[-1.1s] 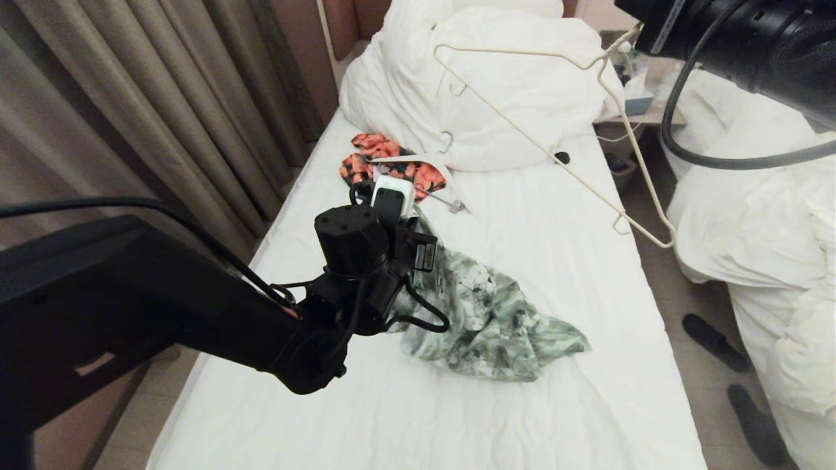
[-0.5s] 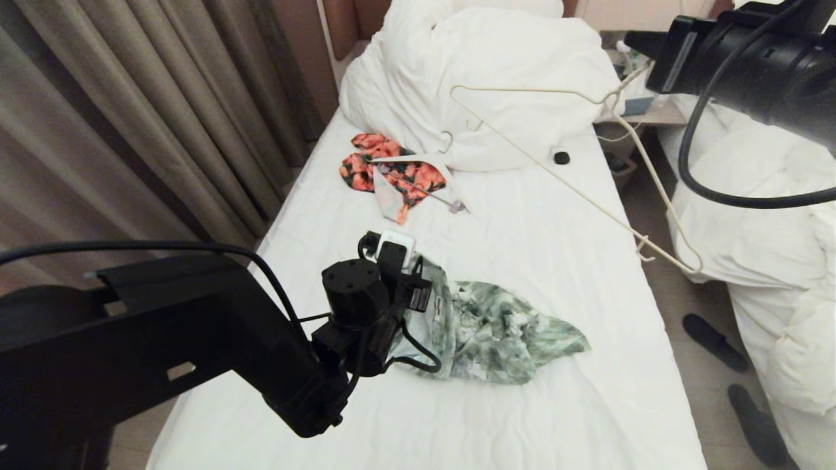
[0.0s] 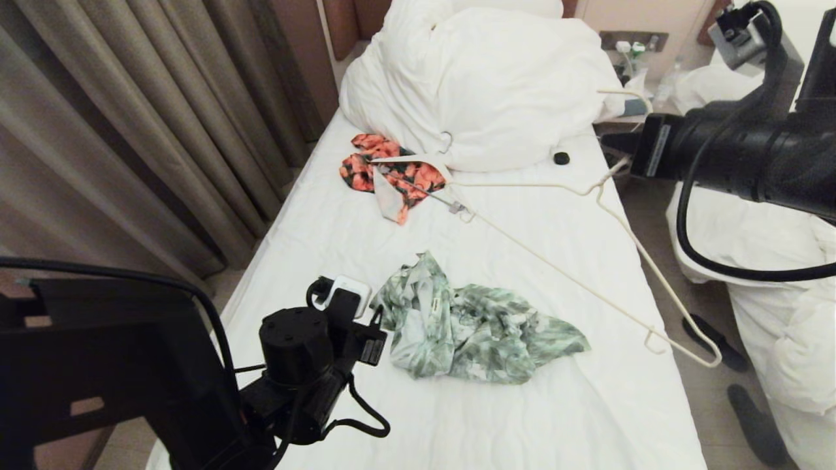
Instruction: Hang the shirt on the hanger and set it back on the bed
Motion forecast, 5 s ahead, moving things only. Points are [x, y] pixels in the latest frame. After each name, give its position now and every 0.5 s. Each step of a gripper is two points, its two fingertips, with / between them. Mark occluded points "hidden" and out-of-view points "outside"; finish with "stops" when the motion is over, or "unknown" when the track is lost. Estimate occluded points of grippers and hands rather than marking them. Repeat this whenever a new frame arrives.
cream wire hanger: [589, 239] [541, 328] [517, 365] [506, 372] [501, 376] stops
robot's left gripper: [348, 300]/[378, 311] [296, 312]/[297, 312] [292, 307]/[294, 307] [284, 301]/[285, 301] [283, 307]/[284, 307] [277, 294]/[278, 294] [257, 281]/[258, 281] [242, 292]/[243, 292] [73, 307]/[75, 306] outside outside
robot's right gripper: [604, 142]/[607, 143] [549, 233]/[551, 234] [514, 294]/[516, 294] [503, 313]/[505, 312] [499, 324]/[507, 321] [509, 332]/[536, 323] [554, 314]/[566, 310] [628, 292]/[629, 292] [814, 302]/[815, 302] outside outside

